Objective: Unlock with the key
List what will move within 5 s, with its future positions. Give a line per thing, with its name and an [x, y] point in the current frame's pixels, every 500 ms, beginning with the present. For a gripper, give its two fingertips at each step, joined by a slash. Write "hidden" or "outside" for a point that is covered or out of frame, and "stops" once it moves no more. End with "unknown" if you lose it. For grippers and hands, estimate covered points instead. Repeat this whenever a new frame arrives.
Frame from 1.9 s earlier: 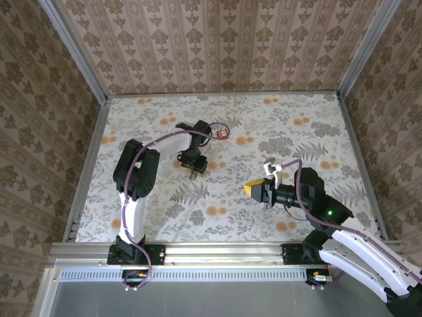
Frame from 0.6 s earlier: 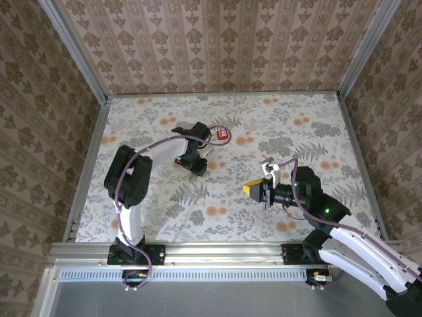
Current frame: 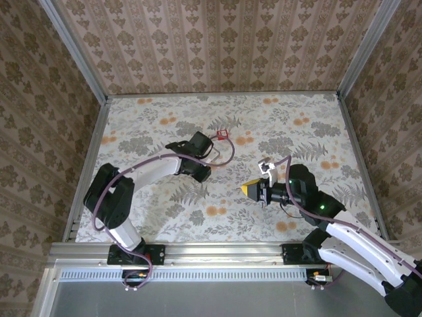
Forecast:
robot's left gripper: [201, 172]/[205, 175] [206, 172]/[210, 176] [217, 178]/[220, 183] [221, 181]/[223, 187] stops
robot's right gripper: [242, 187]/[243, 187] [241, 186]/[241, 186] [238, 183]/[238, 183] [239, 184]/[239, 184] [238, 183]/[238, 183] [237, 181]/[237, 181] stops

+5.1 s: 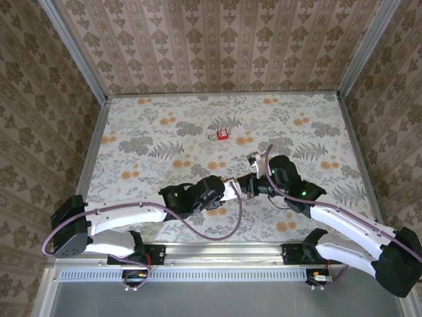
robot's left gripper: [222, 182]/[224, 187] [221, 182]/[223, 187] [221, 182]/[222, 187] [220, 185]/[221, 189] [220, 184]/[221, 189] [220, 184]/[222, 189] [220, 186]/[222, 191] [221, 187]/[222, 192] [221, 187]/[222, 192] [220, 189]/[221, 193] [218, 190]/[220, 195]
robot's right gripper: [234, 181]/[234, 181] [233, 182]/[233, 182] [232, 183]/[232, 183] [231, 184]/[231, 184] [231, 184]/[231, 184] [231, 185]/[231, 185] [231, 187]/[231, 187] [232, 188]/[232, 188] [232, 189]/[232, 188] stops

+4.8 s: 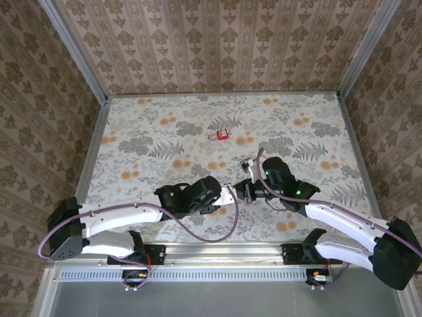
robot's left gripper: [219, 189]/[221, 194] [217, 190]/[218, 195] [218, 190]/[219, 195] [218, 190]/[219, 195] [220, 190]/[221, 195] [225, 188]/[227, 192] [228, 186]/[230, 190] [230, 185]/[231, 190] stops
robot's right gripper: [230, 190]/[230, 190] [227, 190]/[228, 189] [227, 190]/[228, 189] [228, 190]/[228, 190] [230, 190]/[230, 190] [236, 188]/[236, 188] [239, 186]/[239, 186] [241, 184]/[241, 184] stops

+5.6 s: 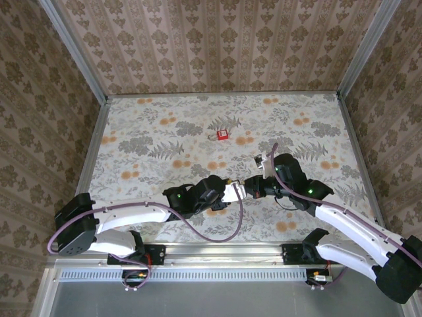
robot's right gripper: [242, 185]/[242, 185] [241, 186]/[241, 186] [238, 188]/[239, 188] [236, 190]/[237, 190] [241, 180]/[247, 180] [247, 180]/[250, 180] [240, 182]/[243, 182] [237, 185]/[240, 185] [237, 185]/[239, 185] [236, 185]/[237, 185] [233, 184]/[234, 184]

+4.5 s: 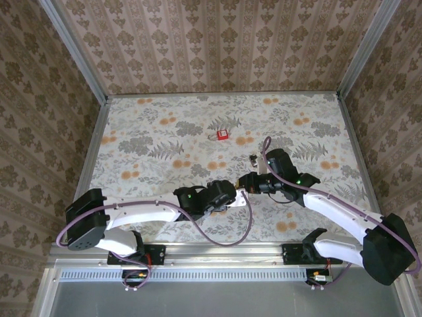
small brass padlock: [236, 185] [232, 184] [230, 183] [234, 182] [235, 182] [236, 182] [237, 182] [230, 178] [225, 174] [232, 174] [231, 175]
robot's left gripper: [228, 186]/[228, 190] [225, 183]/[226, 188] [225, 182]/[225, 186] [230, 181]/[231, 186] [229, 186]/[230, 190] [230, 187]/[231, 191] [231, 186]/[232, 191] [229, 179]/[233, 196] [219, 176]/[223, 190] [227, 176]/[230, 186] [226, 178]/[227, 180]
robot's right gripper: [236, 185]/[237, 185] [233, 184]/[234, 184] [231, 182]/[233, 183] [240, 173]/[247, 175] [239, 182]/[244, 183] [232, 188]/[237, 189] [232, 189]/[235, 189] [235, 187]/[237, 187] [237, 185]/[238, 185] stops

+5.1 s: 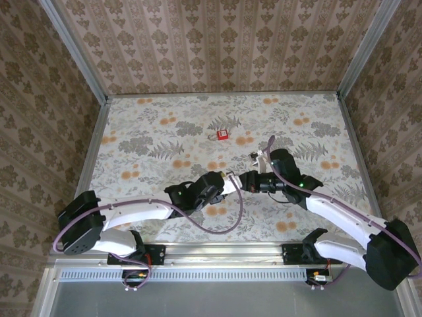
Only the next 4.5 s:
small brass padlock: [230, 176] [222, 180] [212, 176] [201, 172] [202, 179] [203, 181] [206, 183] stops
robot's left gripper: [223, 176]/[225, 180] [196, 163]/[210, 178] [180, 157]/[197, 169] [178, 158]/[195, 169] [179, 158]/[196, 170] [180, 158]/[197, 170] [183, 159]/[199, 171] [185, 162]/[201, 175] [180, 161]/[199, 174] [168, 163]/[191, 174]
robot's right gripper: [233, 183]/[234, 183] [226, 181]/[228, 182] [209, 171]/[210, 171] [203, 172]/[204, 172] [206, 180]/[207, 180] [206, 182]/[207, 182] [207, 182]/[210, 184] [213, 182]/[219, 186] [229, 178]/[238, 180] [267, 163]/[276, 166]

